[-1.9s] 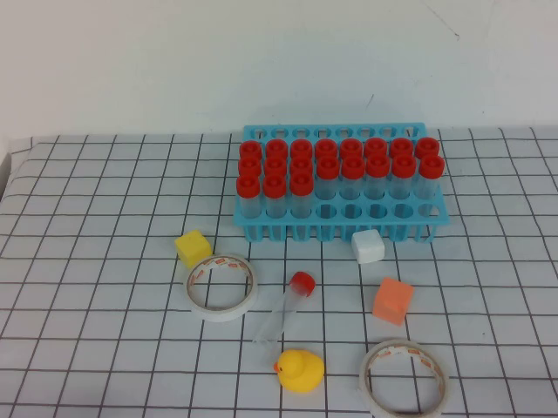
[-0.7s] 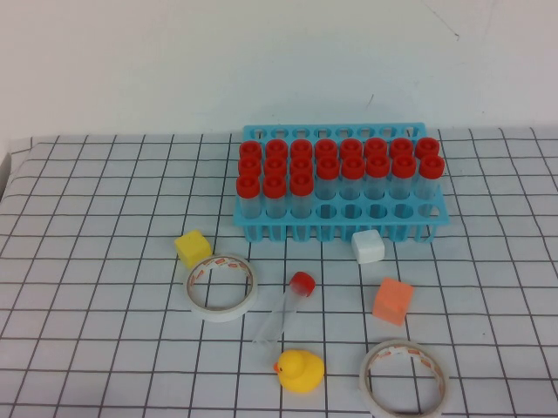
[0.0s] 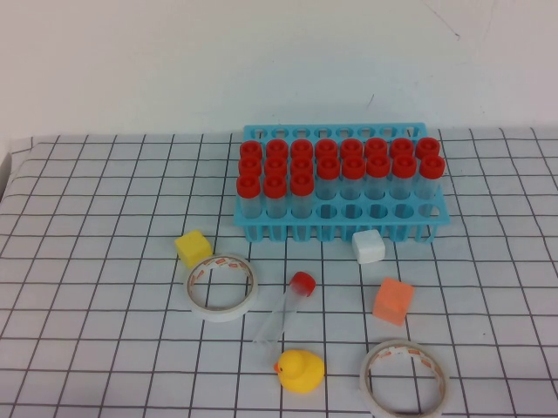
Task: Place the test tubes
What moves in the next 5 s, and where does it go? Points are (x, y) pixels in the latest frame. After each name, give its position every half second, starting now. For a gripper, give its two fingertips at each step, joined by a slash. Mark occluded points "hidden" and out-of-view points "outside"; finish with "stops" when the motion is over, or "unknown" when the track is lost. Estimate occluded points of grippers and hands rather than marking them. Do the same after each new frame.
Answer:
clear test tube with red cap: (283, 311) (283, 311) (283, 311) (283, 311) (283, 311) (283, 311) (283, 311) (282, 311) (281, 310) (276, 307) (236, 292)
left gripper: outside outside outside outside (113, 315)/(129, 328) (179, 288)/(206, 305) (223, 300)/(257, 318) (261, 311)/(294, 327) (265, 315)/(285, 327) (256, 311)/(275, 328) (212, 304)/(241, 325)

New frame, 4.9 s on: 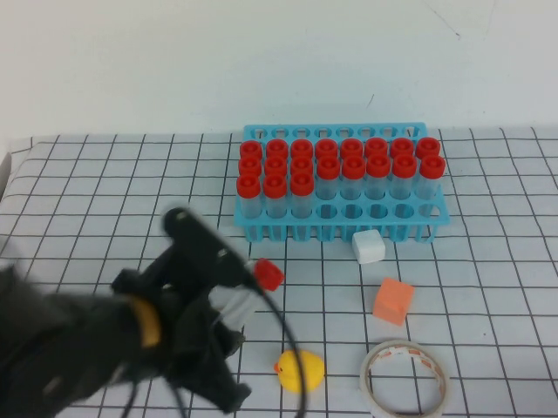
clear test tube with red cap: (241, 303) (215, 246) (253, 237) (285, 230) (299, 232) (318, 217) (341, 189) (363, 161) (387, 184) (406, 230) (403, 227)
left gripper: (216, 315)/(242, 338) (197, 257)/(238, 272) (236, 243)/(275, 259) (269, 234)/(307, 250) (280, 241)/(317, 258) (261, 251)/(294, 267) (223, 263)/(248, 277) (185, 275)/(203, 287) (103, 327)/(121, 342) (13, 390)/(35, 409) (13, 390)/(35, 409)
right gripper: outside outside outside (403, 245)/(422, 203) (308, 239)/(332, 185) (282, 215)/(308, 162) (303, 178)/(328, 135) (325, 142)/(348, 108) (348, 163)/(370, 133) (365, 213)/(386, 182) (363, 209)/(381, 181)

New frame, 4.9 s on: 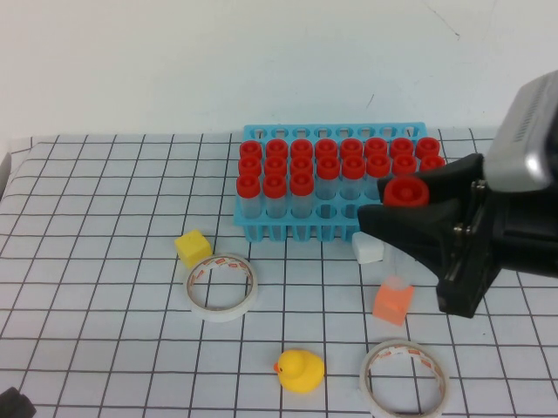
clear test tube with red cap: (401, 234) (410, 196) (408, 168) (360, 179) (332, 185) (333, 186) (330, 189) (328, 192) (325, 195) (325, 199) (325, 202)
right gripper: (359, 218)/(379, 187) (377, 177)/(387, 156) (382, 145)/(386, 134) (337, 154)/(352, 144) (312, 160)/(335, 151) (315, 162)/(338, 152) (311, 163)/(335, 154) (308, 165)/(332, 157) (305, 167)/(330, 160) (323, 154)/(345, 145) (354, 130)/(373, 119)

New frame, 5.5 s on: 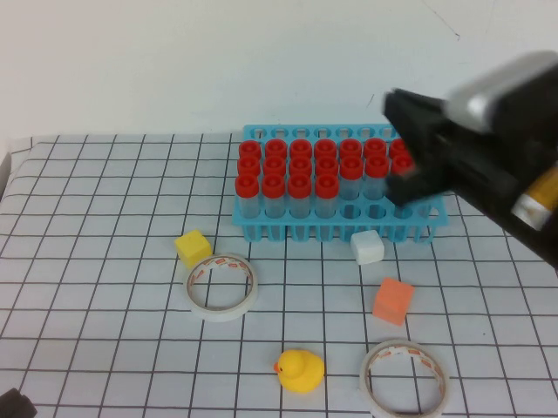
left gripper: (15, 390)/(37, 409) (15, 390)/(37, 409) (15, 390)/(37, 409) (15, 390)/(37, 409) (15, 390)/(37, 409) (15, 390)/(37, 409) (15, 390)/(37, 409) (15, 390)/(37, 409) (5, 402)/(14, 415) outside outside

